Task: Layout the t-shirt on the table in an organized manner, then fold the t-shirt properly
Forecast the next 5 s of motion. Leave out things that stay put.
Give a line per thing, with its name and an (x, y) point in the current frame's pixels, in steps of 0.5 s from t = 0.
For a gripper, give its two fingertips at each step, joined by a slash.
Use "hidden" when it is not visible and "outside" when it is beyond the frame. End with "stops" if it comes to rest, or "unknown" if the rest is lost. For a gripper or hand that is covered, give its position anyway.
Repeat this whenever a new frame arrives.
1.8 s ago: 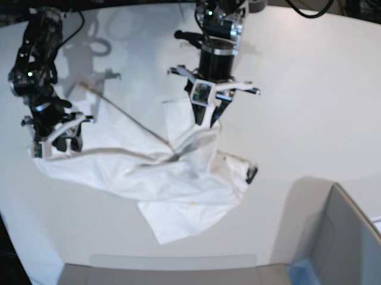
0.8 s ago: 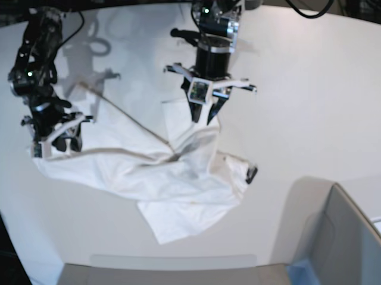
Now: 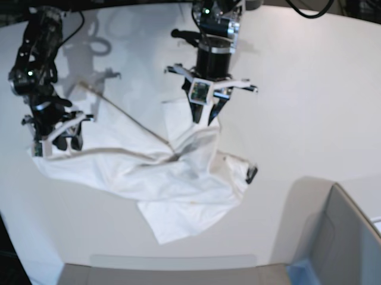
robot's left gripper: (201, 119)/(191, 116) (201, 117)/(191, 114) (201, 116)/(191, 113) (201, 117)/(191, 113) (198, 117)/(188, 114) (196, 122)/(185, 119) (195, 124)/(185, 121) (202, 127)/(191, 124) (197, 135)/(180, 130) (228, 148)/(210, 147) (209, 138)/(192, 133)
robot's right gripper: (77, 148)/(64, 147) (80, 141)/(67, 140) (80, 134)/(68, 133) (81, 134)/(68, 134) (81, 134)/(68, 134) (81, 134)/(69, 134) (83, 135)/(70, 134) (90, 137)/(78, 137) (88, 134)/(76, 134) (69, 132)/(57, 130) (69, 130)/(57, 128)

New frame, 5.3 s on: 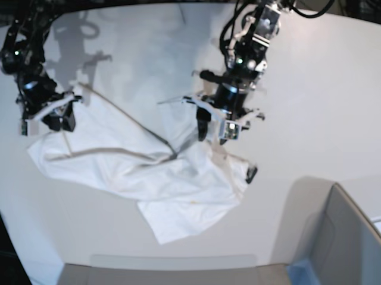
white printed t-shirt: (154, 166) (154, 166) (154, 166) (155, 167) (157, 165) (159, 163) (161, 160) stops
robot's left gripper: (208, 139)/(191, 134) (206, 128)/(190, 122) (202, 137)/(190, 132) (206, 150)/(204, 149) (226, 163)/(224, 163) (226, 156)/(224, 155) (225, 154)/(223, 154) (226, 154)/(224, 154) (225, 151)/(223, 151) stops
robot's right gripper: (69, 130)/(57, 128) (70, 130)/(58, 128) (70, 130)/(58, 128) (70, 130)/(58, 128) (81, 122)/(70, 121) (103, 92)/(91, 93) (119, 79)/(107, 85) (111, 89)/(98, 94) (68, 106)/(59, 101) (80, 87)/(73, 81) (98, 97)/(90, 92)

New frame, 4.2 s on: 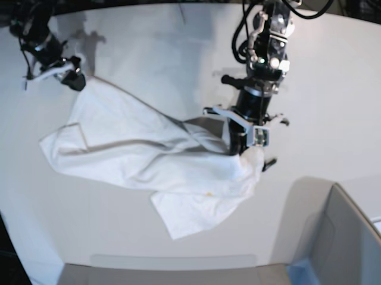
white printed t-shirt: (161, 159) (161, 159) (162, 160) (165, 161) (185, 169) (199, 171) (199, 167) (199, 165) (199, 164) (198, 167) (193, 176)
robot's left gripper: (225, 151)/(223, 150) (225, 151)/(223, 150) (225, 151)/(223, 150) (225, 150)/(223, 150) (285, 159)/(283, 159) (277, 148)/(275, 147) (246, 156)/(230, 150) (254, 131)/(238, 125) (242, 117)/(225, 112) (239, 125)/(235, 124) (304, 166)/(302, 166)
robot's right gripper: (78, 90)/(71, 85) (87, 89)/(80, 84) (105, 98)/(97, 94) (92, 109)/(90, 109) (73, 157)/(72, 157) (58, 184)/(57, 184) (56, 173)/(55, 172) (57, 172)/(55, 171) (59, 166)/(58, 165) (59, 165)/(58, 165) (53, 187)/(52, 187)

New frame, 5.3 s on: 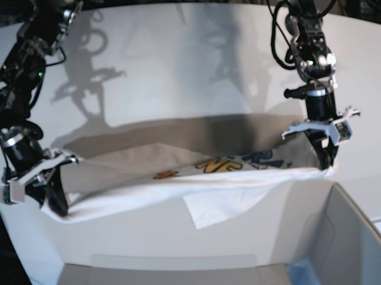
white printed t-shirt: (190, 181) (203, 216) (203, 195) (201, 160) (191, 143) (172, 154) (163, 163) (162, 165) stops
robot's left gripper: (321, 169)/(319, 169) outside outside outside (280, 193)/(279, 193) (261, 214)/(260, 214) (259, 203)/(250, 205) (257, 188)/(246, 189) (258, 128)/(247, 127) (219, 95)/(211, 87) (227, 104)/(221, 95)
robot's right gripper: (59, 215)/(57, 215) outside outside outside (44, 162)/(43, 161) (51, 180)/(50, 179) (50, 201)/(37, 194) (58, 201)/(43, 196) (68, 182)/(52, 179) (67, 173)/(51, 170) (70, 168)/(53, 165)

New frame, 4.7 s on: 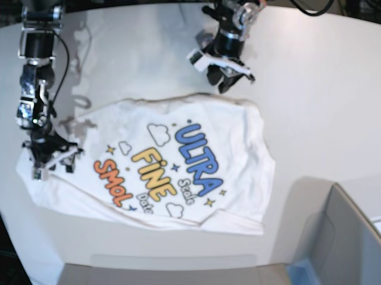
white printed t-shirt: (162, 165) (159, 165) (157, 165) (155, 166) (155, 170) (155, 175) (155, 177) (155, 177) (155, 177) (156, 177) (158, 174)
robot's left gripper: (222, 92)/(215, 83) (227, 114)/(221, 105) (222, 104)/(221, 104) (218, 157)/(218, 156) (217, 159)/(210, 151) (218, 148)/(200, 145) (215, 151)/(199, 150) (210, 155)/(194, 153) (210, 151)/(195, 150) (195, 151)/(194, 151) (198, 159)/(197, 159)
robot's right gripper: (68, 171)/(52, 167) (71, 164)/(55, 161) (71, 161)/(55, 158) (67, 155)/(51, 152) stops

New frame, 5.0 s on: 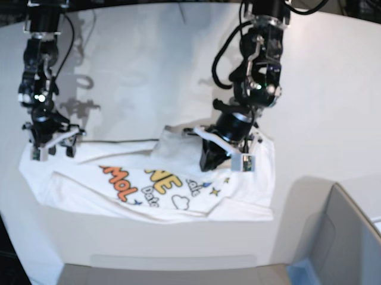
white printed t-shirt: (157, 175) (162, 159) (175, 143) (184, 136) (185, 136) (188, 137) (190, 139) (190, 139) (187, 139) (183, 140) (183, 140)
robot's left gripper: (197, 165)/(196, 164) (208, 78)/(207, 78) (259, 69)/(259, 69) (265, 71)/(265, 71) (258, 70)/(257, 70) (257, 70)/(256, 70) (257, 70)/(256, 70) (257, 70)/(256, 70) (257, 70)/(256, 70) (257, 74)/(257, 74) (257, 74)/(257, 74)
robot's right gripper: (68, 156)/(52, 153) (25, 151)/(13, 142) (33, 127)/(21, 118) (49, 114)/(38, 105) (68, 124)/(57, 117) (73, 153)/(72, 153) (86, 167)/(85, 167) (97, 157)/(80, 163) (78, 150)/(61, 147) (63, 159)/(48, 154) (77, 164)/(61, 164)

